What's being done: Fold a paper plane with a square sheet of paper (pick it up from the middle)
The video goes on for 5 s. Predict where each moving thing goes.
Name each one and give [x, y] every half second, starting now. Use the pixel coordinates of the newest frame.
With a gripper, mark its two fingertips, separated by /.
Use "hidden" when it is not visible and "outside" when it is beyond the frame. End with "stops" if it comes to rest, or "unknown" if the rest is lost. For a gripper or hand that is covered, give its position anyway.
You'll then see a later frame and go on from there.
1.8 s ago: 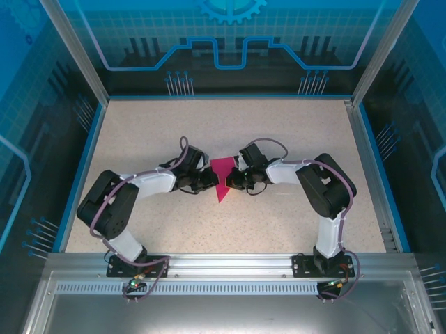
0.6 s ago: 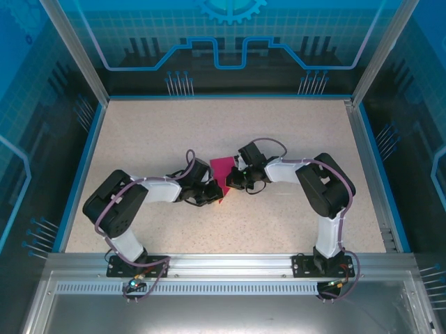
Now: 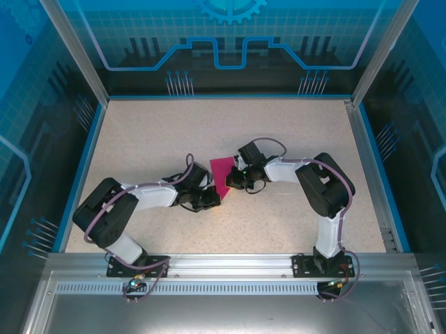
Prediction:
robot's right gripper: [227, 185]/[227, 185] [227, 185]/[227, 185] [227, 185]/[227, 185] [226, 185]/[226, 185] [224, 189]/[224, 189] [223, 192]/[223, 192] [226, 191]/[226, 191] [237, 178]/[237, 178] [237, 170]/[237, 170] [227, 186]/[227, 186] [236, 175]/[236, 175]

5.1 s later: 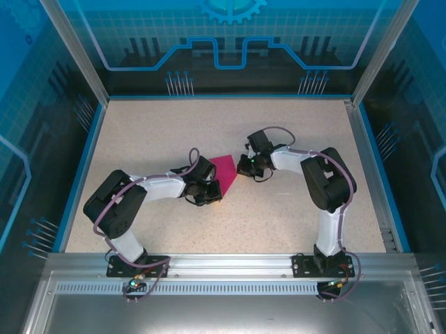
pink folded paper: [223, 175] [223, 175] [223, 175] [223, 175] [223, 174] [228, 174] [231, 177] [234, 180] stops
robot's left gripper: [219, 199]/[219, 199] [217, 190]/[222, 189] [211, 188]/[219, 185] [208, 190]/[218, 186] [206, 191]/[216, 187] [195, 189]/[209, 182] [186, 185]/[207, 178] [205, 179]/[221, 185] [219, 182]/[230, 191] [223, 184]/[229, 189] [224, 183]/[228, 186]
robot's right gripper: [239, 173]/[239, 173] [237, 164]/[244, 166] [232, 173]/[238, 175] [231, 173]/[238, 175] [227, 174]/[230, 175] [239, 172]/[239, 172] [242, 166]/[242, 166] [236, 177]/[236, 177] [235, 178]/[235, 178] stops

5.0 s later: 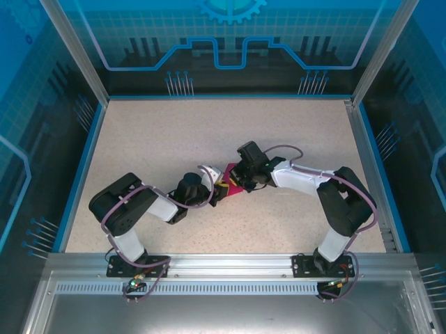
robot's left gripper: [224, 183]/[228, 186] [225, 184]/[227, 186] [224, 186]/[226, 186] [222, 185]/[224, 185] [222, 188]/[225, 188] [219, 189]/[224, 188] [217, 194]/[224, 195] [218, 193]/[224, 194] [220, 193]/[221, 194] [225, 194]/[226, 194] [224, 195]/[225, 195]
robot's right gripper: [232, 180]/[232, 180] [234, 164]/[245, 176] [231, 177]/[241, 183] [227, 179]/[235, 184] [226, 179]/[235, 184] [226, 178]/[234, 183] [226, 178]/[235, 183] [226, 177]/[235, 183] [228, 178]/[237, 184] [229, 176]/[238, 179] [230, 180]/[238, 182]

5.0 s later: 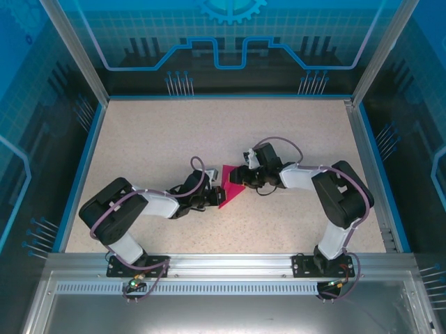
robot's left gripper: [224, 195]/[225, 195] [223, 194]/[224, 194] [223, 195]/[225, 194] [218, 194]/[223, 193] [215, 190]/[220, 189] [222, 192]/[224, 192] [224, 190]/[225, 190] [223, 190]/[224, 190] [223, 190]/[223, 190] [223, 190]/[223, 190] [220, 183]/[221, 183]

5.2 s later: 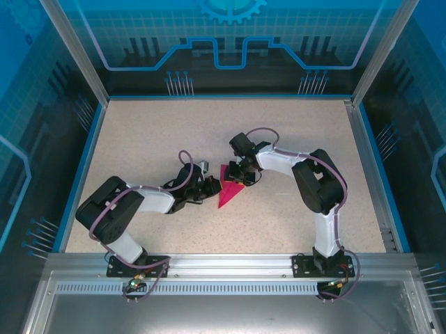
robot's right gripper: [228, 182]/[237, 184] [227, 181]/[237, 184] [227, 181]/[237, 184] [228, 182]/[237, 184] [228, 182]/[238, 184] [228, 181]/[237, 184] [233, 175]/[242, 178] [229, 179]/[231, 180] [227, 184]/[230, 185] [229, 183]/[231, 183] [227, 179]/[229, 179]

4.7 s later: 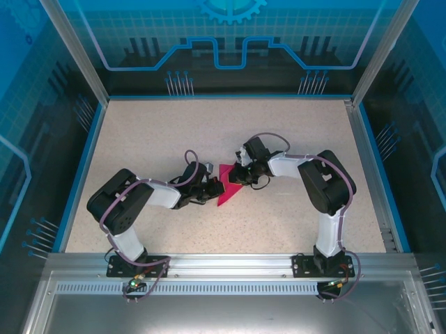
robot's left gripper: [223, 190]/[223, 189] [223, 190]/[223, 189] [223, 190]/[223, 190] [223, 190]/[223, 190] [223, 190]/[223, 190] [223, 190]/[223, 190] [222, 191]/[223, 190] [221, 190]/[224, 189] [221, 197]/[223, 196] [221, 198]/[223, 198] [222, 203]/[224, 202]
robot's right gripper: [229, 181]/[231, 182] [226, 181]/[228, 181] [227, 178]/[229, 178] [229, 174]/[231, 175] [241, 158]/[243, 159] [231, 167]/[233, 168] [226, 181]/[228, 182] stops

